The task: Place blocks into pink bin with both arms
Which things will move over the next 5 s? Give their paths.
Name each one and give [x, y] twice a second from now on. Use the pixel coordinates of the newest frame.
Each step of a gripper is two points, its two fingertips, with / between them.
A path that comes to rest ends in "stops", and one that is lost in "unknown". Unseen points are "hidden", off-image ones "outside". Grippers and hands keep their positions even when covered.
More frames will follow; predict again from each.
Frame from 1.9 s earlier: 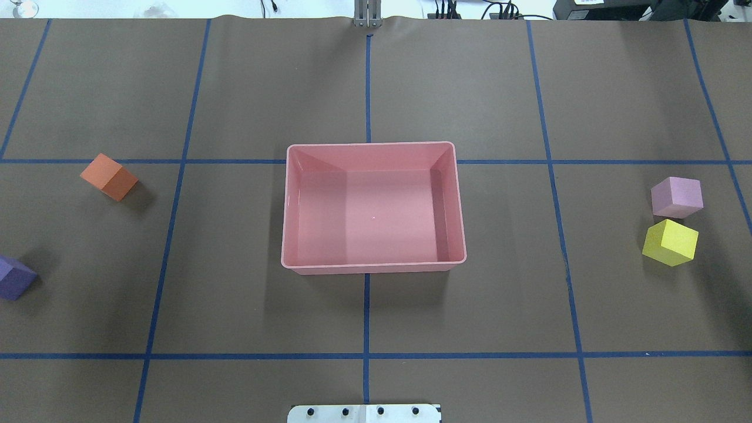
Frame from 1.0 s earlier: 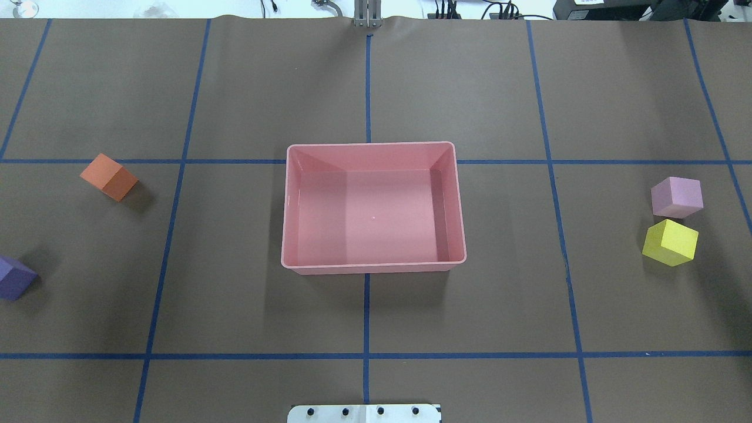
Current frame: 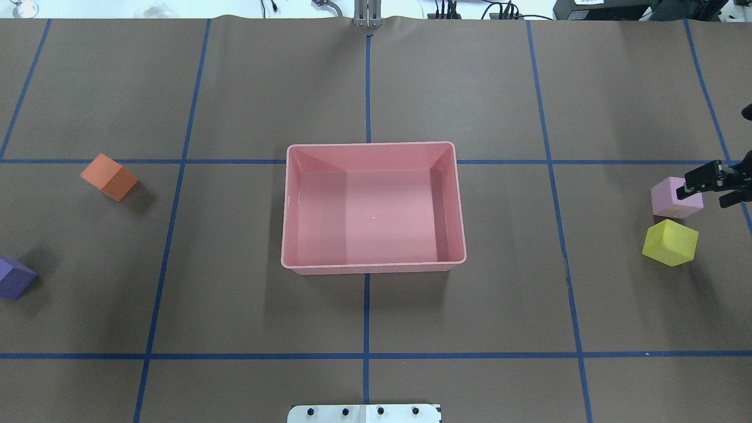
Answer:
yellow block: [670, 243] [670, 243] [670, 243] [670, 243] [670, 243] [670, 243] [664, 238] [652, 228] [631, 209] [582, 181] [495, 182]
robot's right gripper: [676, 199]/[717, 206] [669, 213]/[711, 225] [665, 231]/[707, 242] [666, 239]/[707, 250] [662, 237]/[703, 249] [661, 236]/[703, 249] [654, 237]/[695, 248] [653, 238]/[683, 246] [616, 203]/[644, 210] [556, 155]/[583, 167] [469, 153]/[497, 166]

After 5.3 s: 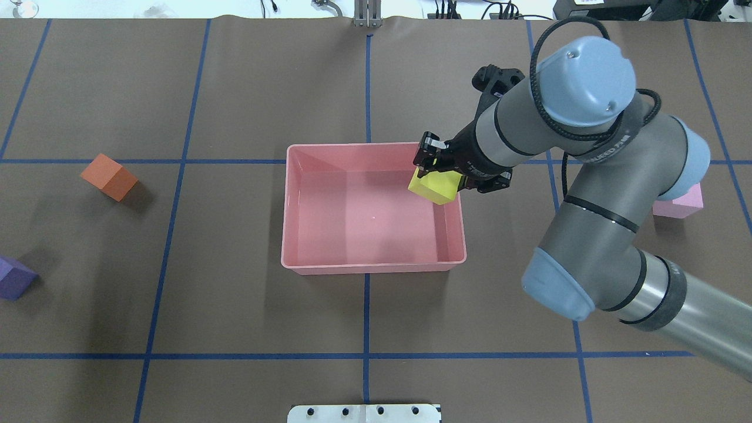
yellow block: [436, 182] [419, 198] [403, 213] [390, 224] stops
purple block: [11, 278] [11, 278] [11, 278] [11, 278] [20, 273] [92, 232] [194, 184] [273, 181] [311, 190] [333, 201] [354, 213]
robot's left gripper: outside outside/[5, 258] outside/[10, 276] outside/[15, 280] outside/[21, 275] [78, 232]/[100, 228] [180, 184]/[203, 172] [284, 185]/[310, 172] [309, 204]/[337, 194] [301, 208]/[347, 191] [300, 206]/[346, 189]
robot's right gripper: [425, 173]/[455, 185] [402, 206]/[432, 216] [392, 208]/[439, 223] [403, 186]/[451, 203] [471, 156]/[518, 168] [593, 152]/[638, 151] [678, 154]/[723, 146] [721, 158]/outside [714, 172]/outside [669, 185]/[708, 194] [660, 197]/[699, 203]

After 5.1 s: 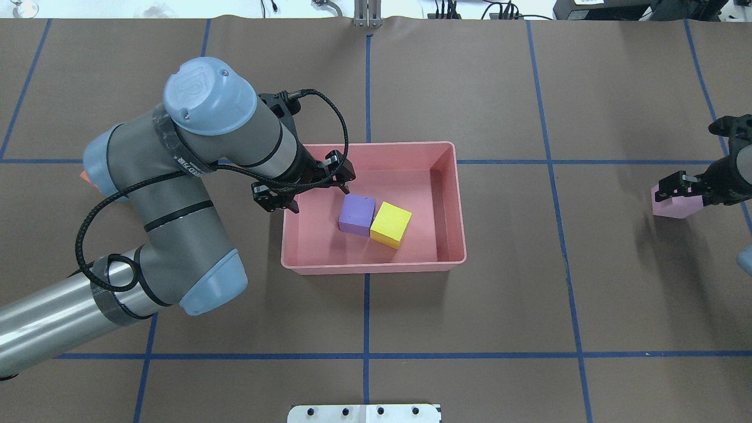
pink block: [677, 197] [666, 182] [589, 158] [484, 161] [430, 180] [416, 187] [408, 193] stops
orange block: [109, 177] hidden [109, 177] [109, 177] [109, 177] [109, 177] [109, 177] [109, 177] [109, 177] [109, 177] [134, 177]
robot's left gripper: [299, 206]/[345, 189] [289, 203]/[335, 187] [189, 201]/[235, 200] [100, 173]/[146, 178] [81, 163]/[125, 171] [80, 161]/[122, 172] [86, 157]/[124, 172] [89, 154]/[125, 172] [90, 156]/[125, 174] [91, 163]/[123, 179] [117, 175]/[139, 183]
robot's right gripper: [659, 198]/[697, 204] [659, 188]/[685, 193] [595, 143]/[624, 152] [456, 157]/[484, 170] [405, 178]/[432, 190] [402, 180]/[430, 192] [402, 180]/[436, 195] [401, 179]/[443, 197] [435, 167]/[479, 185] [470, 152]/[514, 170] [510, 130]/[555, 147]

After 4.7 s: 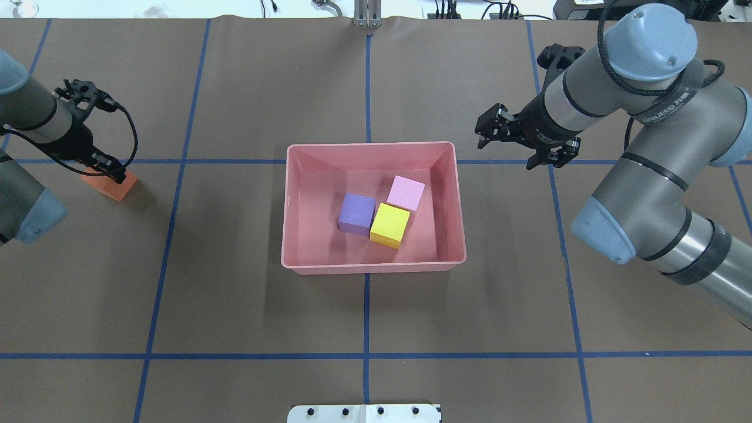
orange block: [109, 177] [145, 177] [223, 167] [297, 210] [318, 236] stops
robot's left gripper: [96, 166]/[123, 180] [133, 172]/[156, 178] [208, 157]/[234, 153] [288, 198]/[319, 193] [287, 212]/[332, 207] [167, 197]/[210, 197] outside/[25, 183] outside outside outside outside
robot's right gripper: [480, 147]/[525, 165] [531, 123]/[576, 139] [587, 134]/[633, 145] [594, 139]/[640, 149] [594, 139]/[640, 150] [621, 142]/[668, 150] [730, 155]/outside outside outside outside outside

